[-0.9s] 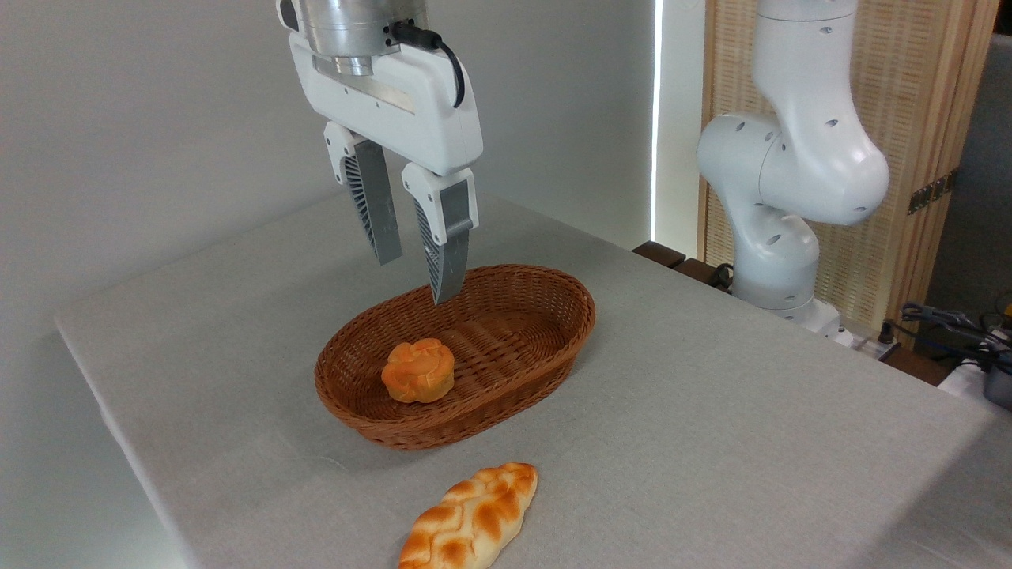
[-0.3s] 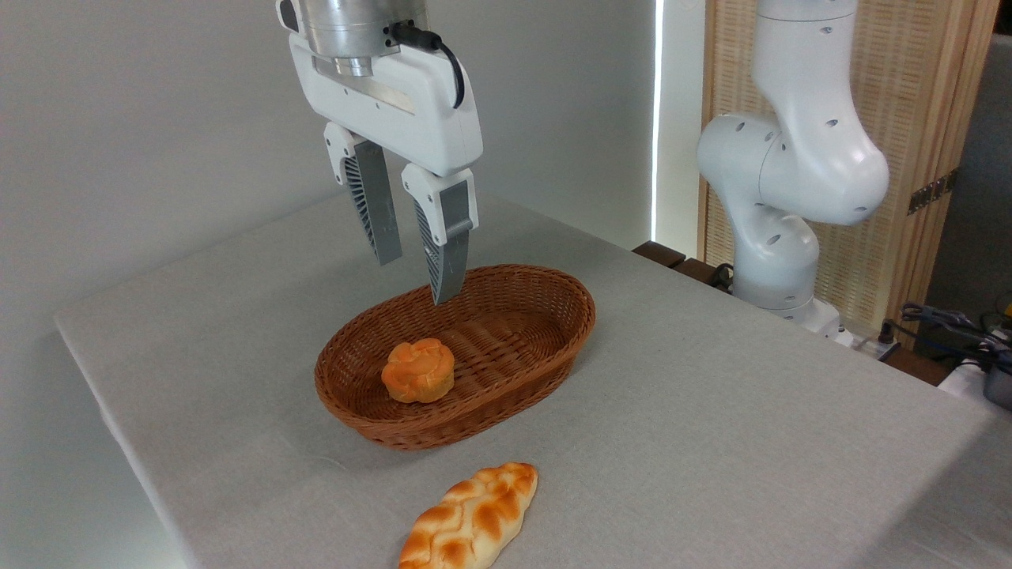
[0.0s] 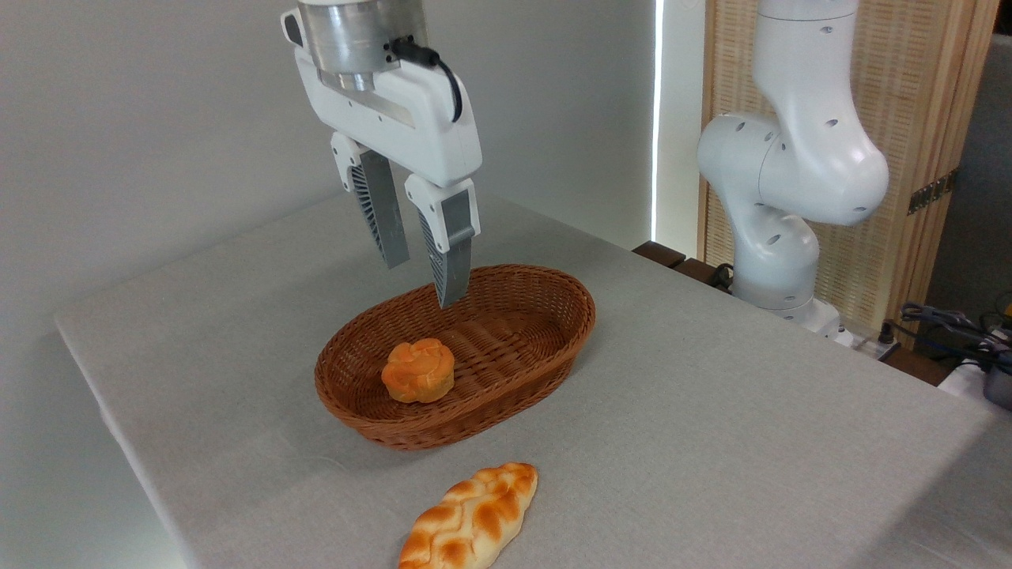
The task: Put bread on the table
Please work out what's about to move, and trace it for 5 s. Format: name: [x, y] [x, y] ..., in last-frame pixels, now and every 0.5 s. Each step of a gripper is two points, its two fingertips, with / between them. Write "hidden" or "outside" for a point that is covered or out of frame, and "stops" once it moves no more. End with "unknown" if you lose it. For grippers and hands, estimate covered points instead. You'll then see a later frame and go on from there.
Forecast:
round orange bread bun: [417, 370] [417, 370] [417, 370] [418, 368] [420, 368] [421, 370] [419, 368] [421, 324] [534, 341] [577, 374] [620, 406]
robot gripper: [397, 266]/[451, 305] [395, 308]/[432, 348] [403, 340]/[428, 379] [406, 347]/[428, 385] [410, 354]/[427, 386] [413, 357]/[425, 384] [413, 357]/[422, 376] [416, 313]/[422, 326] [523, 326]/[533, 340] [498, 314]/[520, 336] [472, 302]/[508, 332]

